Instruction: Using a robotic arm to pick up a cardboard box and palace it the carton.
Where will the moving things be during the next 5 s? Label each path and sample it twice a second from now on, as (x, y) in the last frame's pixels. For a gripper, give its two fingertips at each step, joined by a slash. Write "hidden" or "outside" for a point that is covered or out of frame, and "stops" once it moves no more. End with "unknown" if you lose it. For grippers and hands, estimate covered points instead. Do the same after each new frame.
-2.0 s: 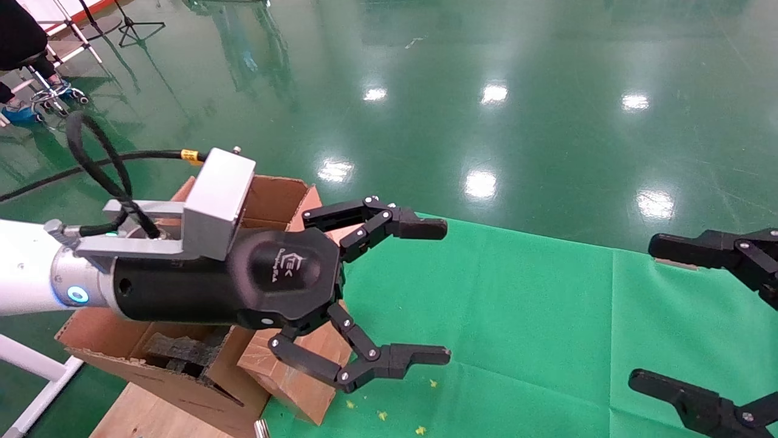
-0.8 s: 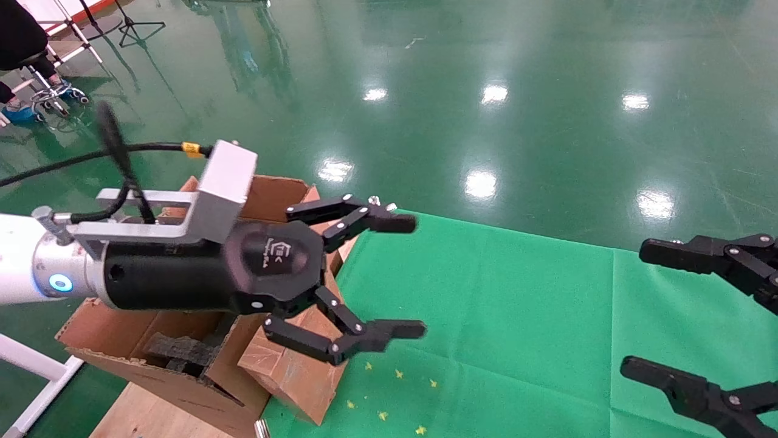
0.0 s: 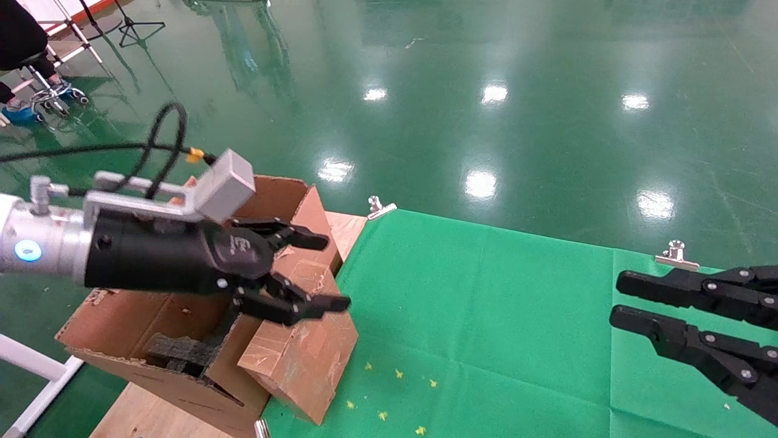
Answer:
small taped cardboard box: (299, 343) (299, 343) (299, 343) (299, 343) (301, 345) (305, 349) (309, 172) (145, 148) (122, 237) (144, 270) (153, 274)
robot's left gripper: (334, 311)/(322, 258) (312, 310)/(290, 274) (308, 348)/(284, 313) (306, 358)/(282, 323) (307, 353)/(288, 326) (310, 329)/(302, 317) (276, 159)/(272, 155) (145, 151)/(140, 148) (117, 222)/(113, 220) (126, 247)/(122, 245) (137, 261)/(134, 259)

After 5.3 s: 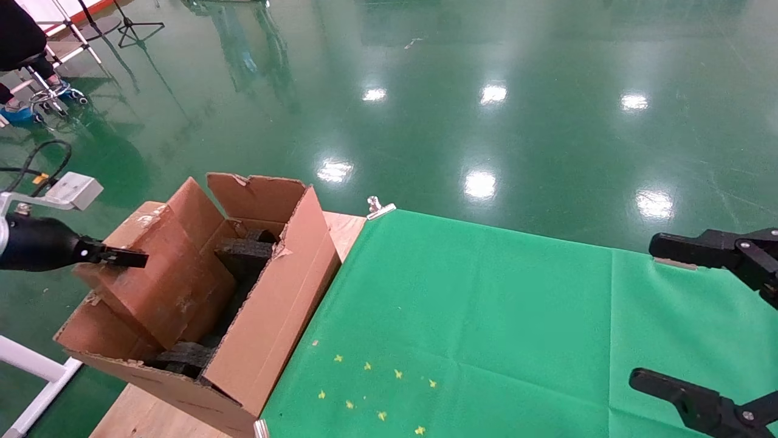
small taped cardboard box: (158, 276) (162, 251) (167, 275) (173, 283) (180, 291) (185, 298) (188, 300) (193, 303) (204, 310) (215, 316) (221, 320)
robot's left gripper: (147, 258)/(144, 256) (160, 239)/(157, 237) (165, 259)/(162, 257) (169, 283)/(166, 282) (181, 302)/(178, 300) (192, 312)/(190, 310) (196, 314)/(194, 313) (197, 312)/(192, 309) (202, 306)/(187, 298) (208, 281)/(181, 266) (237, 209)/(207, 201)

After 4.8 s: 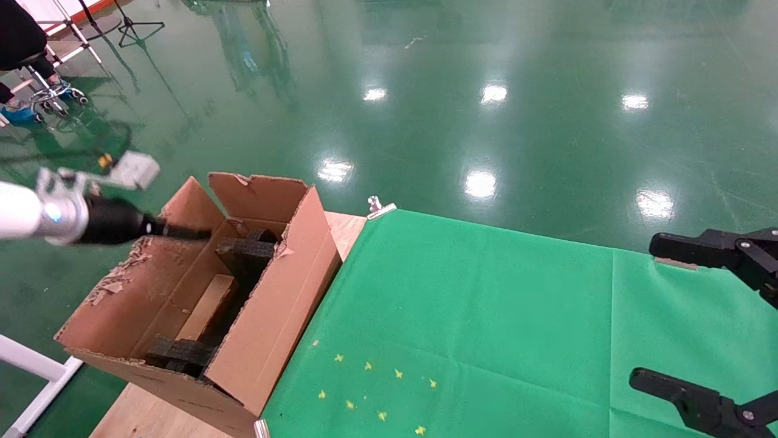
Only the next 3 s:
robot's left gripper: (220, 240)/(189, 227) (258, 174)/(234, 171) (282, 170)/(261, 163) (327, 187)/(309, 164) (373, 226)/(360, 181) (419, 305)/(415, 224) (448, 403)/(454, 281)

